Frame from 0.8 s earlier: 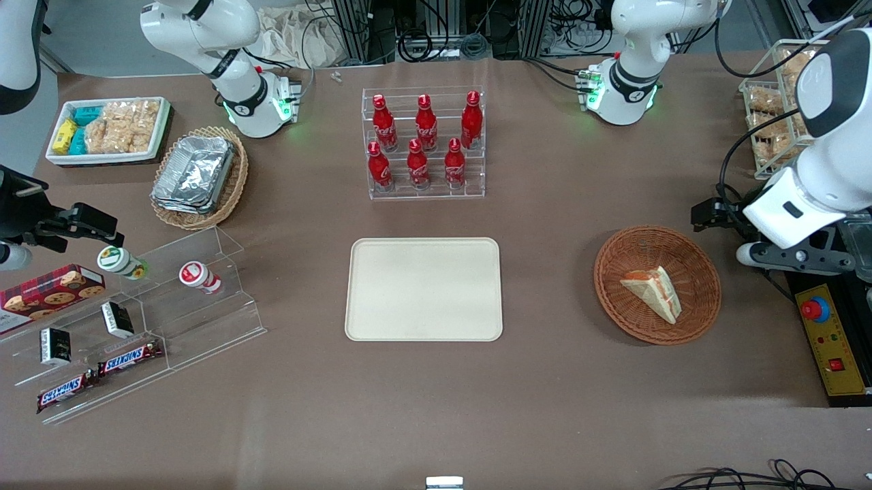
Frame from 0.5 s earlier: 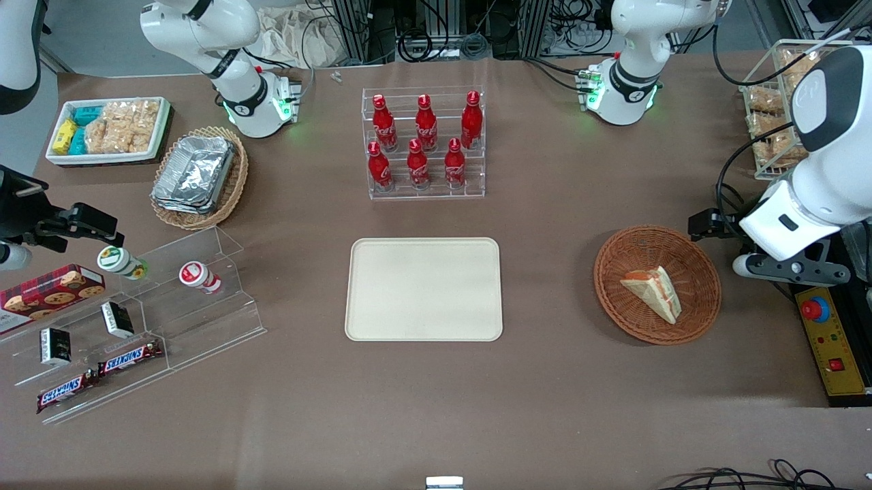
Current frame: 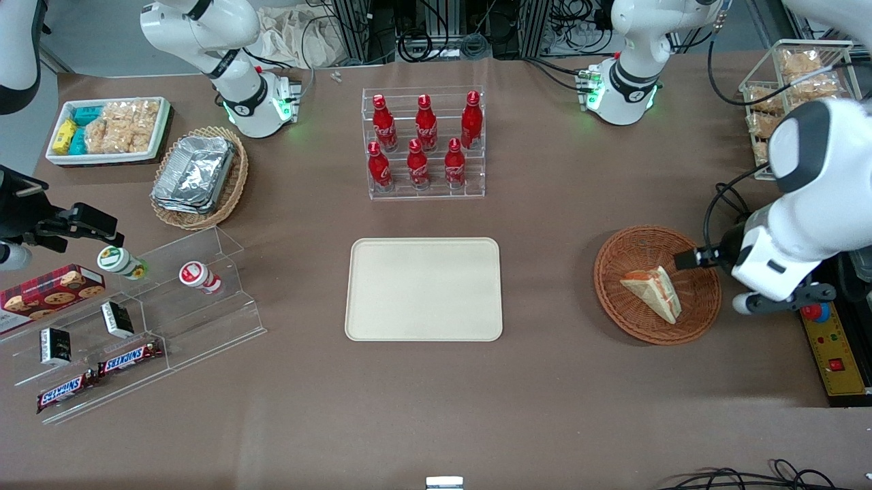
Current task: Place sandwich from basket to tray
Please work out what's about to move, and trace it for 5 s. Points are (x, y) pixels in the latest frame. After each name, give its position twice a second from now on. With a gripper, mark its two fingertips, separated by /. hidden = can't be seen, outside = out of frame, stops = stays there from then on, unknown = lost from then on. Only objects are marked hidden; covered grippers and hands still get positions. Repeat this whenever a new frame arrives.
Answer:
wrapped triangular sandwich: (654, 291) (654, 291) (654, 291) (654, 291) (654, 293) (662, 293) (678, 274) hidden hidden hidden (480, 294)
gripper: (681, 273)/(728, 265) (661, 295)/(696, 274) (653, 295)/(684, 272) (651, 296)/(679, 273) (646, 299)/(664, 280) (654, 299)/(662, 290) (683, 270)/(691, 265) (620, 236)/(631, 234) (501, 255)/(509, 255) (478, 283)/(485, 284) (478, 286)/(485, 286)

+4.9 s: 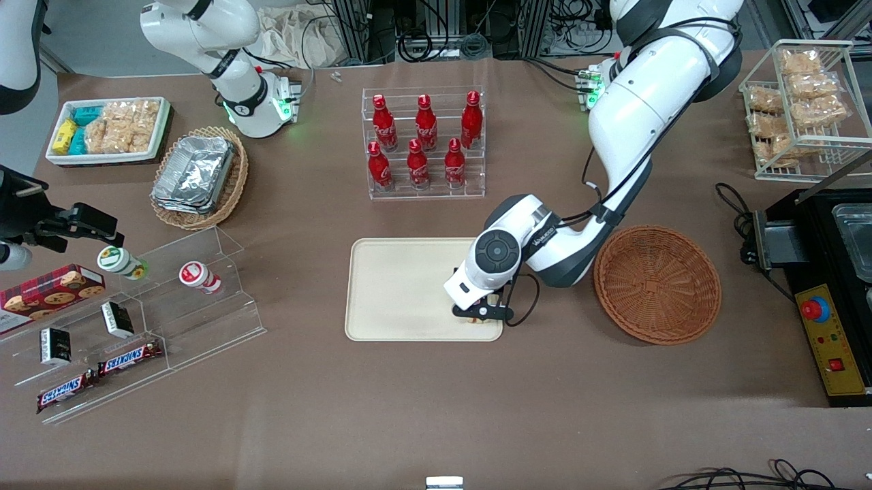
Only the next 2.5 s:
gripper: (477, 285)/(484, 285) (472, 286)/(495, 288) (503, 269)/(546, 266) (582, 250)/(633, 241) (643, 240)/(695, 238) (704, 219)/(757, 220)

